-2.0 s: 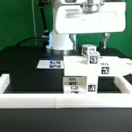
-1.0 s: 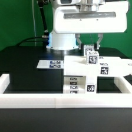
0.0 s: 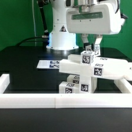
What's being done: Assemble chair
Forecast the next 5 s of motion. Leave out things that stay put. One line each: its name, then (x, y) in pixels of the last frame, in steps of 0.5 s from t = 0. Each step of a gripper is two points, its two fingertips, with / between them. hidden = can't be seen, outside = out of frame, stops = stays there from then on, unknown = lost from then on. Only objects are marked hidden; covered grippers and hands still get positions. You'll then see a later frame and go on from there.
white cube nut with tags: (93, 51) (95, 51) (95, 52) (95, 52) (95, 52) (94, 52) (94, 52) (94, 52) (95, 52) (96, 52) (96, 52)
gripper: (88, 49)/(94, 50) (88, 49)/(96, 50) (86, 49)/(104, 50) (83, 50)/(105, 50) (83, 50)/(103, 50) (88, 50)/(98, 50) (88, 50)/(98, 50) (90, 50)/(98, 51) (92, 50)/(98, 51) (92, 49)/(100, 51) (88, 49)/(107, 51)

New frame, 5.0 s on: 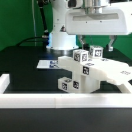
gripper: (88, 49)/(107, 51) (86, 51)/(108, 51) (85, 51)/(107, 50) (91, 51)/(101, 51) (92, 51)/(101, 51) (92, 50)/(101, 51) (93, 50)/(101, 51) (96, 50)/(101, 51) (92, 50)/(105, 52) (87, 50)/(108, 51) (85, 51)/(107, 51)

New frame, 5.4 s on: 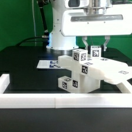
white cube nut with tags: (96, 52) (96, 52) (96, 52) (96, 52) (98, 52) (99, 52) stops
gripper: (89, 51)/(102, 51) (91, 51)/(101, 51) (92, 50)/(100, 51) (93, 50)/(100, 51) (95, 50)/(100, 51) (99, 50)/(100, 52) (96, 49)/(103, 52) (92, 50)/(108, 52) (89, 50)/(110, 51) (95, 51)/(104, 51) (95, 50)/(104, 51)

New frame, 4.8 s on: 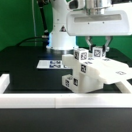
gripper: (95, 51)/(104, 51) (96, 50)/(103, 51) (98, 50)/(103, 51) (99, 50)/(102, 51) (97, 49)/(105, 52) (93, 50)/(110, 52) (90, 52)/(111, 53) (89, 53)/(111, 52) (95, 53)/(104, 52) (95, 52)/(105, 53) (96, 52)/(104, 53)

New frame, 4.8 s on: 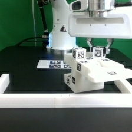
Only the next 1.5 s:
white cube nut with tags: (99, 52) (100, 52) (101, 52) (103, 52)
gripper: (96, 52)/(104, 53) (97, 52)/(104, 53) (99, 52)/(104, 54) (102, 52)/(104, 54)

